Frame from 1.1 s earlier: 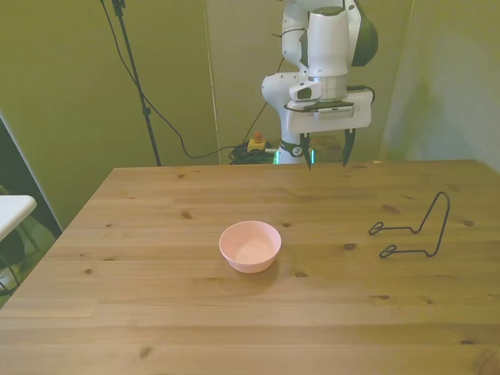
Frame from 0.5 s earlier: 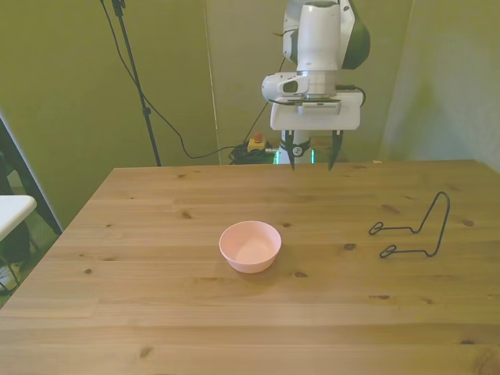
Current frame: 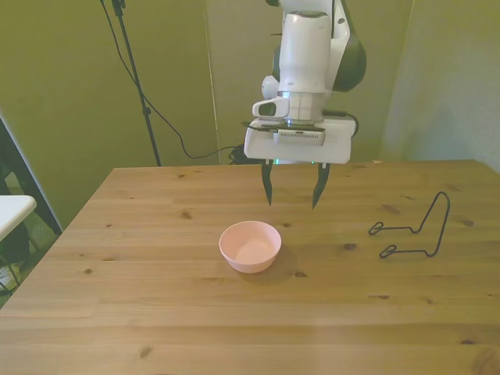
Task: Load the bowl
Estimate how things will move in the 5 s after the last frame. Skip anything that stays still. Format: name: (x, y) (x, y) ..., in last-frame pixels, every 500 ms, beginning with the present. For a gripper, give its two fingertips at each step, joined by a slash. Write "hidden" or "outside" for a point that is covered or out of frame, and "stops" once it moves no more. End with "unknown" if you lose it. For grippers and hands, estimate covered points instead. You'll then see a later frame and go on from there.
pink bowl: (250, 247) (250, 247) (248, 247) (247, 247) (240, 245) (262, 236) (350, 188) (393, 188) (411, 198) (416, 209) (419, 216)
gripper: (273, 199)/(311, 202) (260, 235)/(298, 241) (253, 240)/(290, 248) (258, 242)/(279, 247) (265, 245)/(272, 247) (290, 233)/(290, 233) (384, 168)/(384, 168) (417, 173)/(417, 173) (430, 177)/(430, 177) (432, 189)/(432, 189) (435, 193)/(435, 193)

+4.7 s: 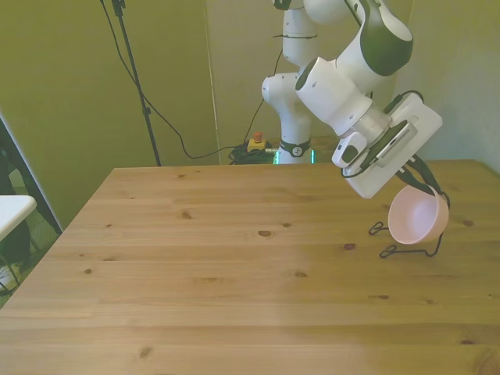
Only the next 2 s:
pink bowl: (419, 214) (419, 217) (414, 219) stops
gripper: (434, 192)/(434, 192) (435, 194)/(435, 194) (429, 197)/(429, 197) (424, 199)/(424, 199) (419, 191)/(430, 180)

